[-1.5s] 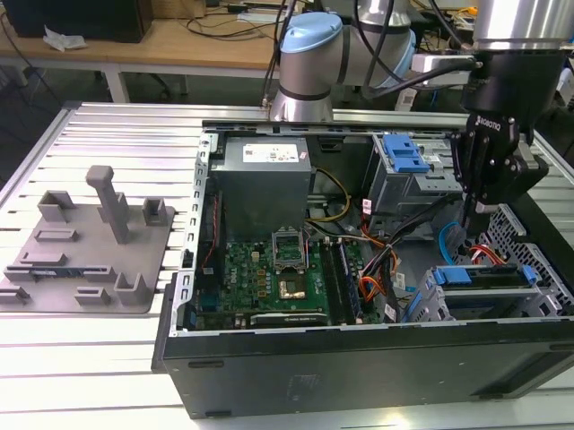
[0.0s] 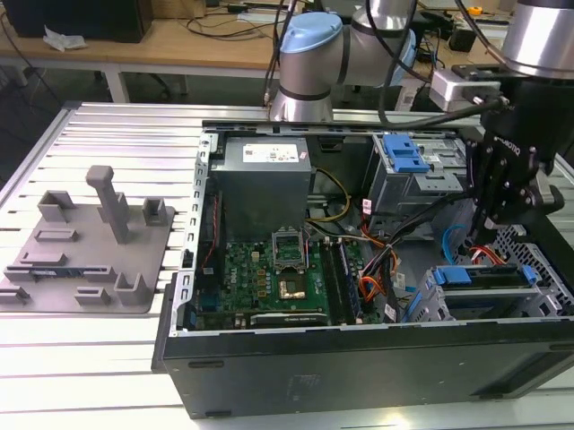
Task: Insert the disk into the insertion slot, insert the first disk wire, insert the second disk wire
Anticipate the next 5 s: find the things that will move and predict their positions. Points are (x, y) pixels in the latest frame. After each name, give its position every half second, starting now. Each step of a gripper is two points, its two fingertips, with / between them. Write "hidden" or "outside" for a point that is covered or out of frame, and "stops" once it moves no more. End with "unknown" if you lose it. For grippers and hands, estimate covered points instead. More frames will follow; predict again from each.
blue SATA cable: (455, 245) (458, 245) (460, 246) (464, 248) stops
gripper: (477, 234)/(480, 238) (480, 234)/(483, 237) (483, 238)/(485, 243) (487, 247)/(489, 252) (487, 248)/(490, 253) (488, 250)/(490, 254) (489, 251)/(491, 256) (489, 254)/(492, 259) stops

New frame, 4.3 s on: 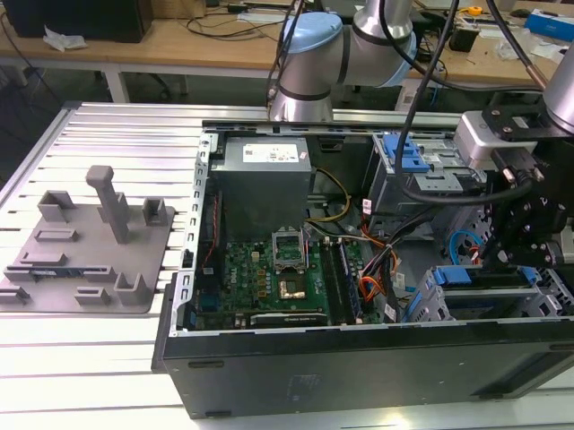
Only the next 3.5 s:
gripper: (489, 256)/(491, 261) (488, 257)/(490, 262) (487, 258)/(489, 263) (486, 260)/(488, 264) (484, 261)/(486, 266) (483, 264)/(485, 268) (488, 249)/(495, 265) (506, 231)/(511, 240)

